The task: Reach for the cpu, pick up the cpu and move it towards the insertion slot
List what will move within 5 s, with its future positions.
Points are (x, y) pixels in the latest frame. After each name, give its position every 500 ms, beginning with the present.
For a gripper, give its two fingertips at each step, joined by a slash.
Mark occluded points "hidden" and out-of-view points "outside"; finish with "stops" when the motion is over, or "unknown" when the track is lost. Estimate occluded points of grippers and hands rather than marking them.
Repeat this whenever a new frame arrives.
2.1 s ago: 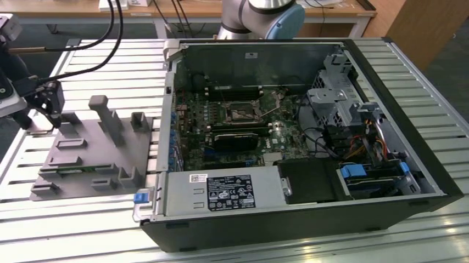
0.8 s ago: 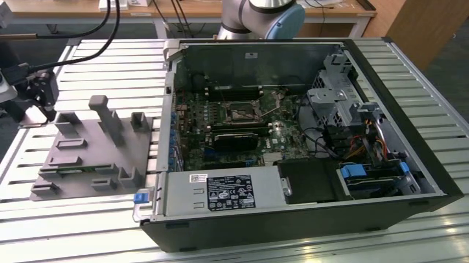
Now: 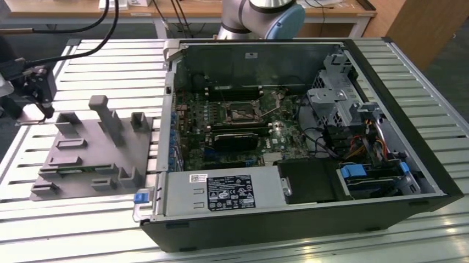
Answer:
silver cpu chip: (32, 115) (30, 112) (28, 110) (26, 108) (24, 106) (23, 104) (22, 103) (20, 101) (17, 98) (15, 96) (11, 91)
gripper: (50, 115)/(23, 116) (48, 112)/(20, 114) (46, 110)/(18, 111) (45, 108)/(17, 109) (43, 107)/(15, 108) (42, 105)/(14, 106) (41, 104)/(13, 105) (40, 103)/(12, 104) (39, 101)/(10, 102) (36, 98)/(7, 99) (33, 94)/(3, 95)

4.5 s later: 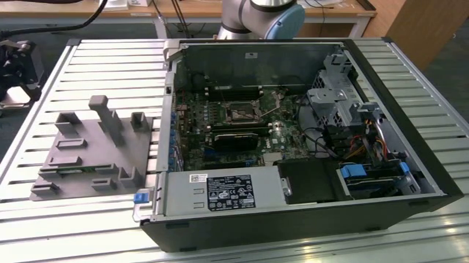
silver cpu chip: (15, 96) (11, 91) (7, 86) (4, 80) (0, 74) (0, 70) (0, 67) (0, 64) (5, 64) (10, 64) (17, 64)
gripper: (36, 98)/(7, 99) (33, 94)/(3, 95) (28, 88)/outside (24, 82)/outside (19, 75)/outside (14, 70)/outside (12, 65)/outside (18, 65)/outside (25, 65)/outside (31, 65)/outside (38, 65)/(5, 65)

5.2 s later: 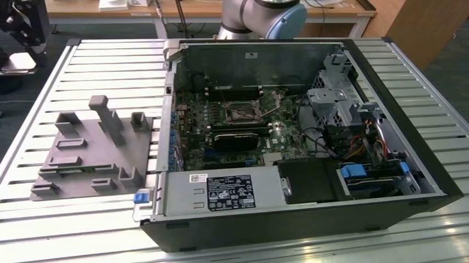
silver cpu chip: (20, 64) (27, 63) (32, 63) (37, 63) (41, 63) (45, 63) (49, 63) (55, 63) (61, 62) (66, 62) (72, 62)
gripper: (42, 65)/(9, 65) (49, 64)/(16, 65) (54, 64)/(21, 65) (58, 64)/(26, 65) (63, 64)/(31, 65) (67, 64)/(34, 64) (70, 64)/(38, 64) (75, 64)/(44, 64) (81, 64)/(49, 64) (86, 64)/(54, 64) (91, 63)/(60, 64)

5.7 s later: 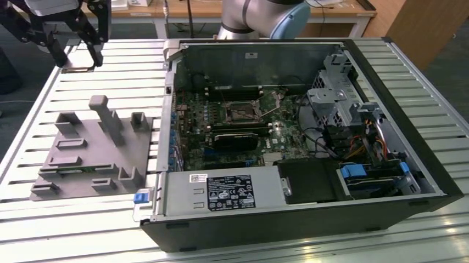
silver cpu chip: (79, 61) (85, 61) (91, 61) (97, 61) (103, 61) (110, 61) (116, 60) (122, 60) (128, 60) (135, 60) (143, 60)
gripper: (98, 63)/(67, 64) (104, 63)/(73, 64) (109, 63)/(78, 63) (115, 63)/(84, 63) (124, 63)/(93, 63) (129, 62)/(99, 63) (135, 62)/(105, 63) (141, 62)/(111, 63) (146, 62)/(117, 63) (153, 62)/(123, 62) (160, 62)/(131, 62)

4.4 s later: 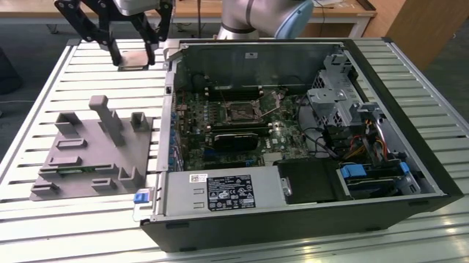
silver cpu chip: (133, 60) (141, 60) (150, 59) (158, 59) (164, 59) (169, 59) (175, 59) (181, 58) (187, 58) (193, 58) (199, 58)
gripper: (151, 62)/(122, 62) (159, 62)/(129, 62) (167, 62)/(138, 62) (174, 61)/(145, 62) (180, 61)/(151, 62) (186, 61)/(157, 61) (191, 61)/(163, 61) (196, 61)/(168, 61) (202, 61)/(174, 61) (207, 61)/(180, 61) (213, 60)/(185, 61)

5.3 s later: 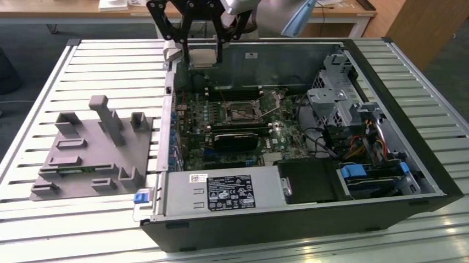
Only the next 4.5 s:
silver cpu chip: (203, 58) (208, 57) (215, 57) (220, 57) (226, 55) (233, 53) (238, 51) (242, 49) (247, 48) (254, 47)
gripper: (216, 60)/(189, 61) (222, 60)/(194, 61) (228, 60)/(201, 60) (235, 60)/(208, 60) (239, 58)/(213, 59) (245, 56)/(219, 56) (251, 54)/(225, 54) (254, 52)/(228, 52) (258, 50)/(233, 50) (266, 49)/(241, 49)

